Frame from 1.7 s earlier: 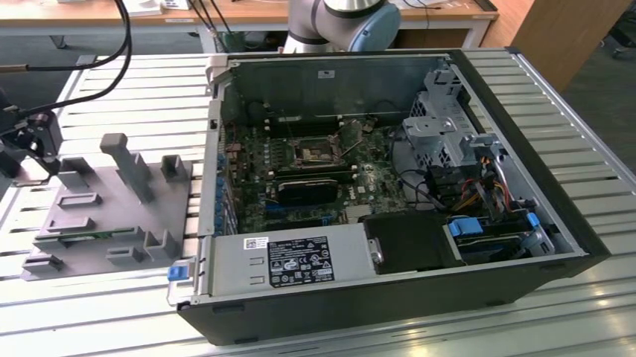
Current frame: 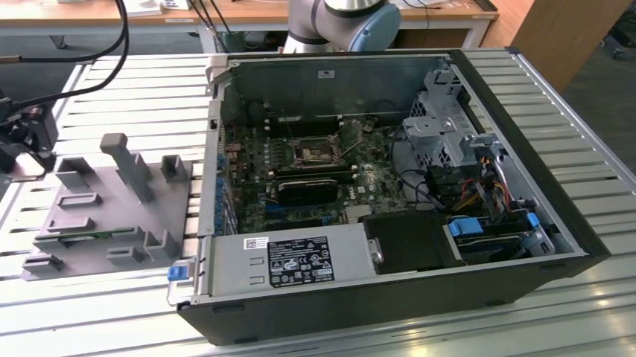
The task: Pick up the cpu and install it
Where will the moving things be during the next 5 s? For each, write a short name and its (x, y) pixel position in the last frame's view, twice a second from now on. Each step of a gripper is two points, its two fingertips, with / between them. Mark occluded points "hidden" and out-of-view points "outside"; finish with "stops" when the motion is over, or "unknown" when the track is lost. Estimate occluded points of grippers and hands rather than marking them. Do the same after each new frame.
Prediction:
square silver CPU: (27, 168) (25, 166) (24, 165) (23, 163) (21, 162) (20, 161) (19, 160) (17, 159) (15, 158) stops
gripper: (61, 182)/(26, 184) (59, 180)/(25, 183) (58, 179)/(23, 182) (57, 178)/(22, 181) (56, 177)/(21, 180) (55, 176)/(20, 179) (54, 175)/(19, 177) (53, 174)/(17, 176) (52, 172)/(16, 175) stops

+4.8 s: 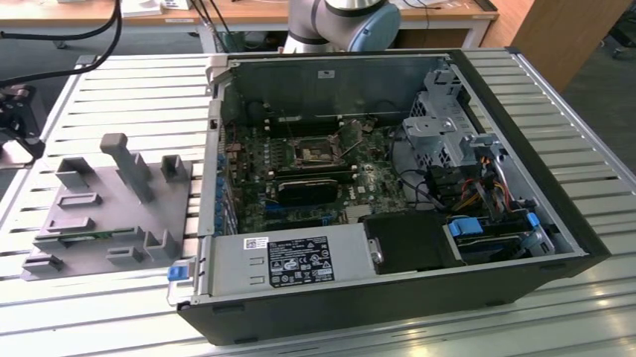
square silver CPU: (13, 156) (12, 154) (10, 153) (9, 152) (7, 150) (6, 148) (4, 146) (3, 143) (2, 140) (1, 136) (0, 135)
gripper: (50, 170)/(14, 173) (49, 169)/(13, 172) (48, 168)/(12, 171) (47, 167)/(10, 170) (46, 166)/(9, 169) (44, 164)/(7, 167) (42, 161)/(4, 164) (39, 158)/(1, 161) (36, 156)/outside (34, 154)/outside (32, 152)/outside

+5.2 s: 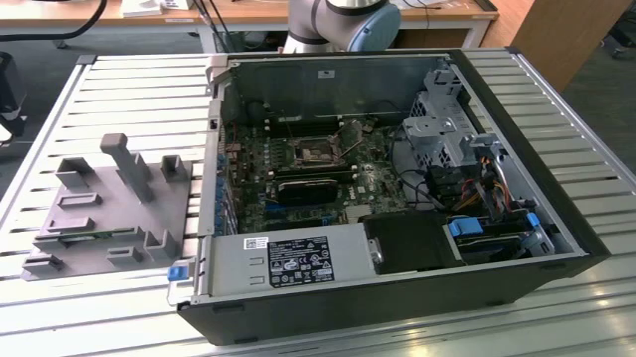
gripper: (32, 151)/outside (30, 149)/outside (27, 145)/outside (22, 140)/outside (17, 134)/outside (11, 128)/outside (6, 122)/outside (4, 119)/outside (8, 119)/outside (13, 118)/outside (18, 118)/outside

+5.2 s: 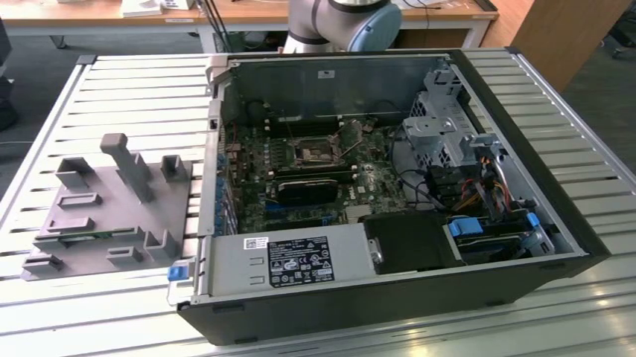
square silver CPU: hidden (0, 100) (0, 99) (0, 98) (2, 96) (4, 96) (6, 96) (9, 95) (11, 95) (16, 95) (19, 95)
gripper: (20, 118)/outside (24, 117)/outside (28, 117)/outside (32, 117)/outside (36, 117)/outside (40, 116)/outside (44, 116)/(1, 118) (48, 116)/(5, 118) (51, 116)/(9, 117) (55, 115)/(13, 117) (58, 115)/(16, 117)

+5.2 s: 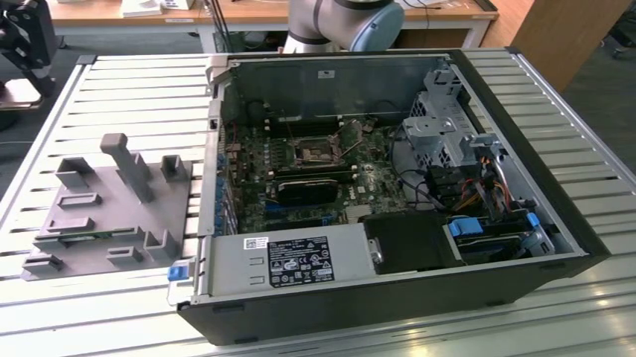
square silver CPU: (21, 95) (24, 95) (27, 94) (31, 94) (34, 94) (37, 94) (40, 93) (43, 93) (46, 93) (49, 93) (52, 93)
gripper: (59, 115)/(17, 117) (63, 115)/(20, 117) (66, 115)/(24, 117) (69, 114)/(27, 116) (72, 114)/(30, 116) (75, 114)/(34, 116) (78, 114)/(36, 116) (80, 114)/(39, 115) (83, 113)/(42, 115) (86, 113)/(44, 115) (89, 113)/(47, 115)

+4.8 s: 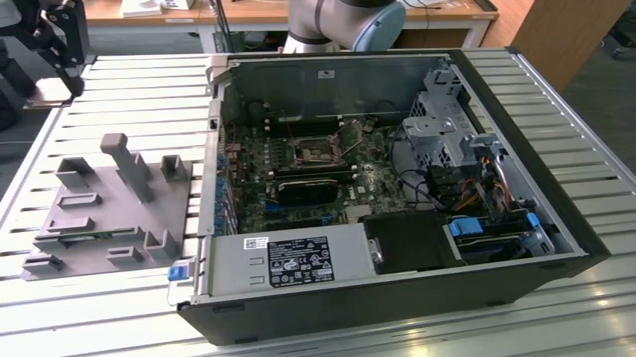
square silver CPU: (51, 93) (54, 93) (58, 93) (60, 93) (63, 93) (65, 92) (68, 92) (71, 92) (73, 92) (76, 92) (78, 92)
gripper: (87, 113)/(46, 115) (90, 113)/(49, 115) (93, 113)/(52, 114) (96, 112)/(55, 114) (99, 112)/(58, 114) (101, 112)/(60, 114) (103, 112)/(62, 114) (105, 112)/(64, 114) (108, 112)/(67, 113) stops

